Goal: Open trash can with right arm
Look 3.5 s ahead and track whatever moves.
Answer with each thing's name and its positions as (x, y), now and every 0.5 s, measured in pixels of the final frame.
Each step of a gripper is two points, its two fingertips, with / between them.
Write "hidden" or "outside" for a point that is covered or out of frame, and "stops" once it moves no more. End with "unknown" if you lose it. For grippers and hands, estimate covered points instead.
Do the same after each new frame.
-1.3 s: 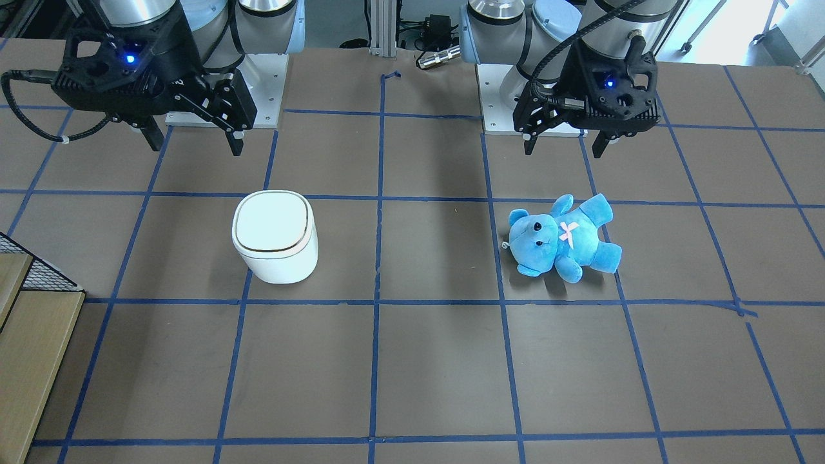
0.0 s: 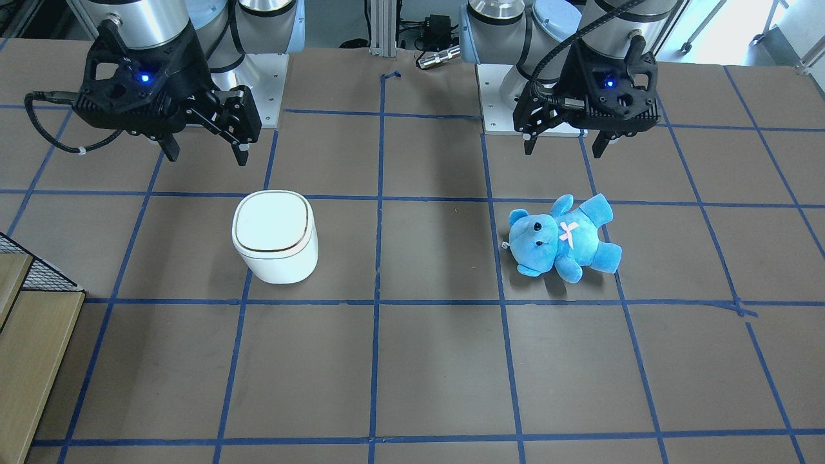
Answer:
white trash can lid: (272, 220) (272, 220) (272, 220) (272, 220) (272, 222) (276, 216) (281, 210) (284, 206)
robot's right gripper: (243, 160)/(174, 154) (235, 171)/(213, 169) (243, 198)/(243, 198) (251, 213)/(251, 213) (256, 219)/(256, 219) (249, 210)/(239, 209) (244, 179)/(184, 175) (243, 164)/(173, 159)

